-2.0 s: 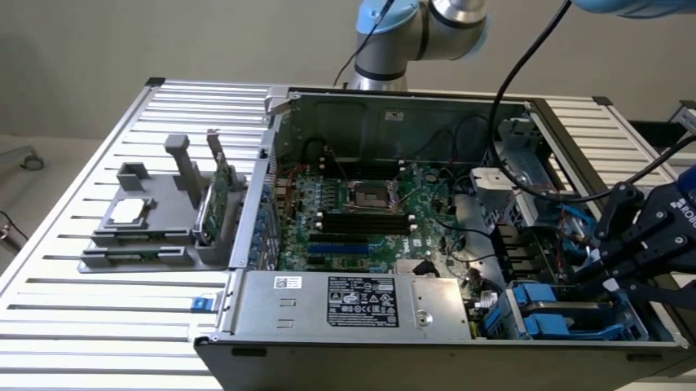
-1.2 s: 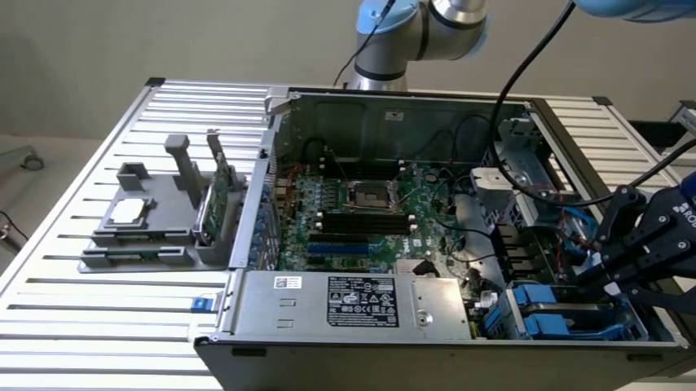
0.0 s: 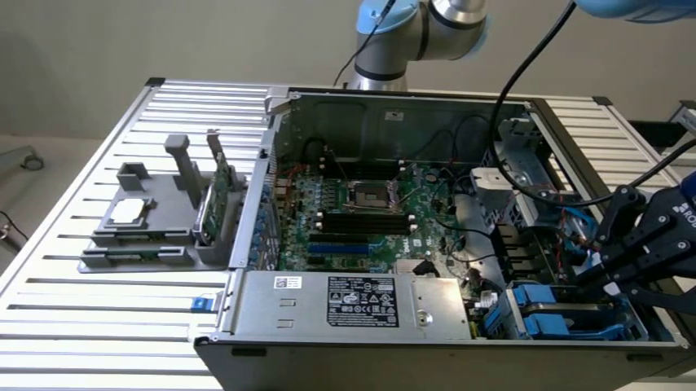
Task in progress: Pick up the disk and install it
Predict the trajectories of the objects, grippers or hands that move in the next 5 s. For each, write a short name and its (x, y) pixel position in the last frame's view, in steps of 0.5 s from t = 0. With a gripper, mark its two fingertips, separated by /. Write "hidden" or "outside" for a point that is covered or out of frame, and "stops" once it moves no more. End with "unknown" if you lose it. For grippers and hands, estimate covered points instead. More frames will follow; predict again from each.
gripper: (585, 293)/(582, 287) (588, 301)/(578, 280) (594, 306)/(577, 269) (600, 300)/(581, 263) (606, 294)/(586, 257) (607, 291)/(587, 253) (602, 289)/(582, 252) (587, 289)/(568, 251) (573, 286)/(555, 249) (563, 270)/(549, 238) (557, 259)/(550, 244)

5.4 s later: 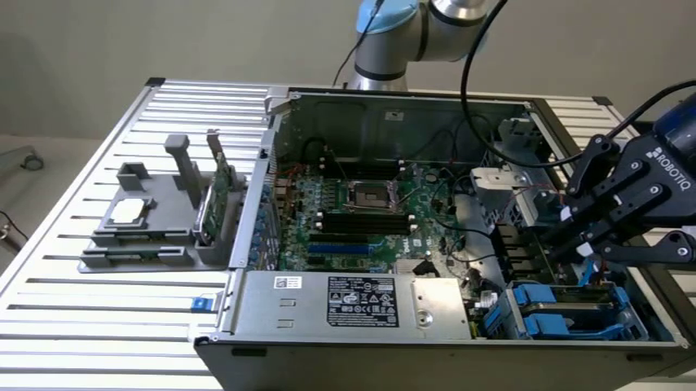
gripper: (558, 259)/(551, 244) (560, 259)/(553, 244) (562, 259)/(555, 244) (563, 260)/(556, 245) (563, 258)/(556, 243) (564, 256)/(556, 241) (566, 256)/(558, 241) (567, 256)/(560, 241) (570, 256)/(562, 241) stops

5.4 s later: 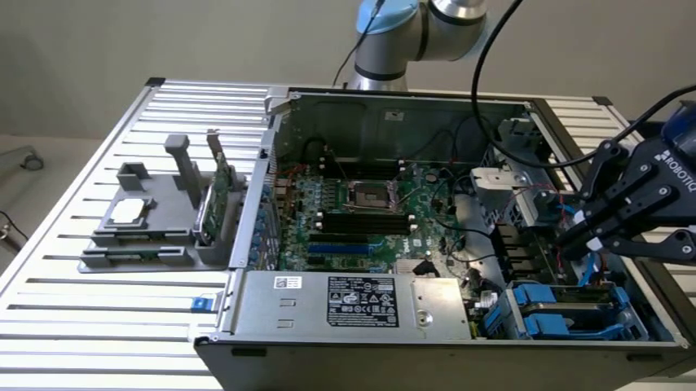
gripper: (568, 253)/(565, 247) (567, 254)/(565, 248) (569, 258)/(566, 252) (576, 272)/(573, 266) (575, 279)/(572, 272) (573, 286)/(570, 279) stops

